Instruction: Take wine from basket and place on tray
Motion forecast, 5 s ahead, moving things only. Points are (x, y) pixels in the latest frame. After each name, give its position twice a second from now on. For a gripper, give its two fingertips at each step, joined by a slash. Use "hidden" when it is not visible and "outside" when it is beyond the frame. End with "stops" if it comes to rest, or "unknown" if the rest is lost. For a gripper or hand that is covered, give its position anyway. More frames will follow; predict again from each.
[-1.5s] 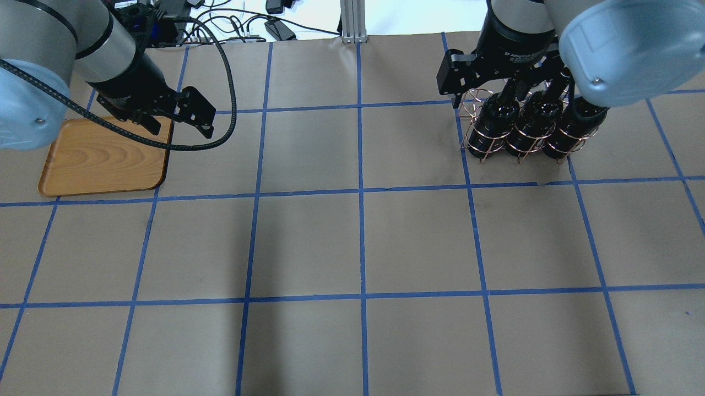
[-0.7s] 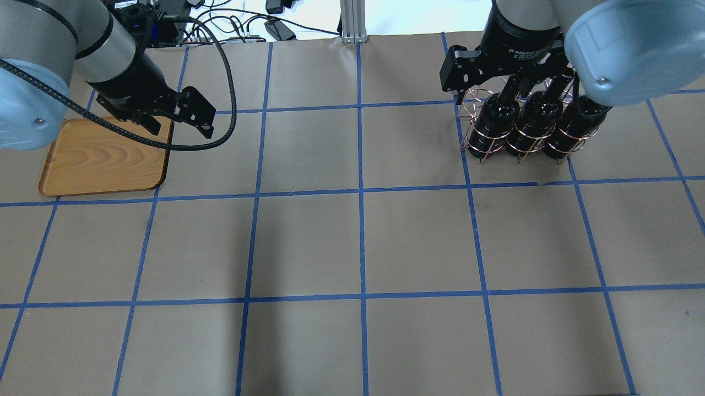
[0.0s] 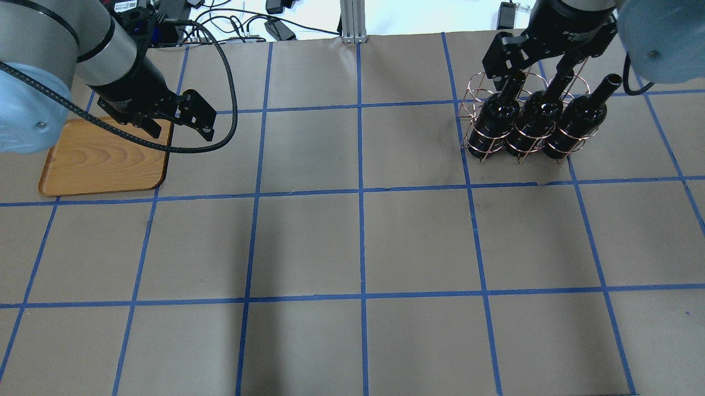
dark wine bottle: (536, 118) (536, 118) (536, 118) (536, 118) (536, 118) (536, 118) (536, 118) (536, 118) (537, 117) (541, 112) (551, 99)
robot's left gripper: (160, 133)/(209, 135) (160, 136)/(209, 138) (142, 123)/(195, 124) (148, 117)/(204, 120) (154, 113)/(211, 117) (155, 115)/(212, 119) (155, 116)/(212, 120) stops
robot's right gripper: (499, 84)/(558, 73) (547, 71)/(604, 60) (548, 74)/(597, 64) (543, 88)/(583, 80) (541, 93)/(577, 87) (541, 94)/(574, 90) (543, 88)/(572, 84) (544, 88)/(570, 84) (549, 87)/(565, 85) (551, 81)/(567, 79) (565, 64)/(582, 61)

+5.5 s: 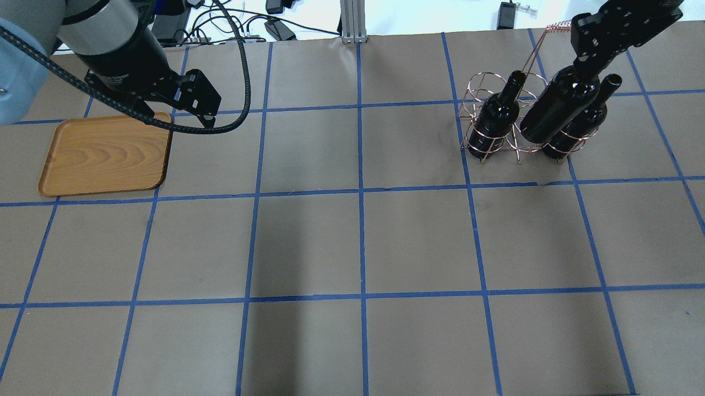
dark wine bottle: (561, 100) (544, 109) (484, 125) (388, 166) (358, 197) (344, 209) (340, 212) stops
robot's left gripper: (153, 120)/(209, 125) (149, 120)/(206, 125) (148, 122)/(204, 126) (123, 120)/(179, 126) (99, 125)/(155, 132) (98, 126)/(154, 133) (100, 132)/(155, 139) (108, 141)/(163, 148) (140, 152)/(196, 153) (221, 175)/(278, 174) (286, 190)/(341, 187)
robot's right gripper: (579, 66)/(599, 63) (545, 77)/(566, 74) (454, 101)/(475, 100) (378, 135)/(397, 136) (350, 171)/(368, 173) (333, 187)/(351, 189) (330, 188)/(350, 191) (313, 157)/(365, 163) (380, 100)/(434, 102) (455, 68)/(513, 66) (473, 87)/(531, 80)

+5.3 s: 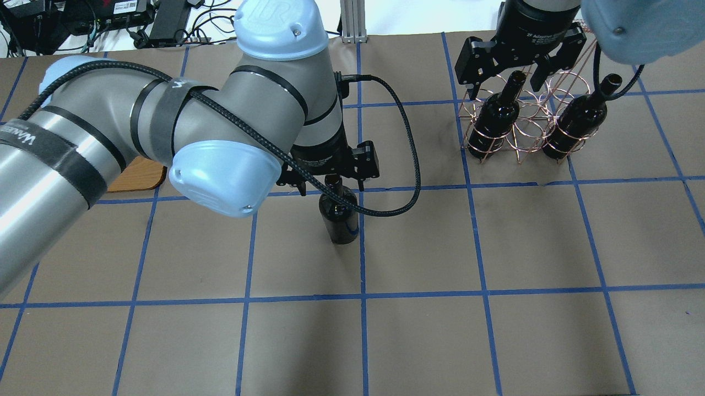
dark wine bottle: (339, 212) (339, 212) (339, 212) (339, 212) (339, 212) (339, 212) (334, 209) (291, 187) (247, 164) (146, 147) (103, 125)
robot's left gripper: (304, 190)/(357, 186) (315, 193)/(360, 188) (318, 193)/(357, 190) (321, 181)/(358, 178) (321, 184)/(357, 181) (320, 189)/(355, 187) (325, 188)/(350, 187) (313, 181)/(330, 181) (232, 133)/(250, 135) (111, 113)/(127, 116) (56, 92)/(71, 97)

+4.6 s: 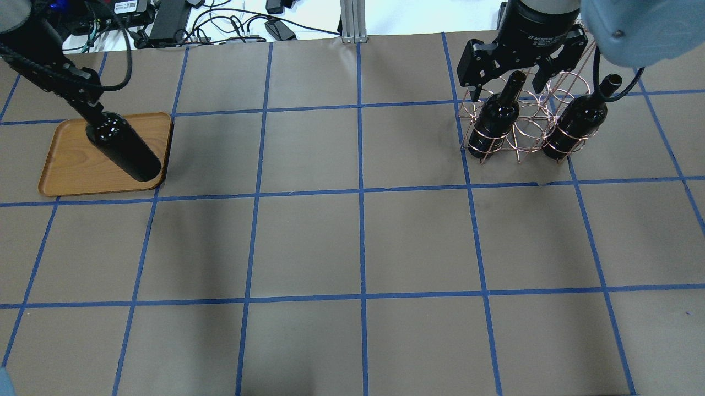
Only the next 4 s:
dark wine bottle: (121, 143) (101, 124) (99, 128) (99, 133) stops
robot's left gripper: (86, 108)/(101, 112) (59, 89)/(73, 94) (56, 97)/(70, 101) (56, 103)/(70, 107) (56, 102)/(77, 106) (27, 94)/(68, 102) (20, 88)/(70, 87) (149, 91)/(207, 87) (179, 103)/(238, 101)

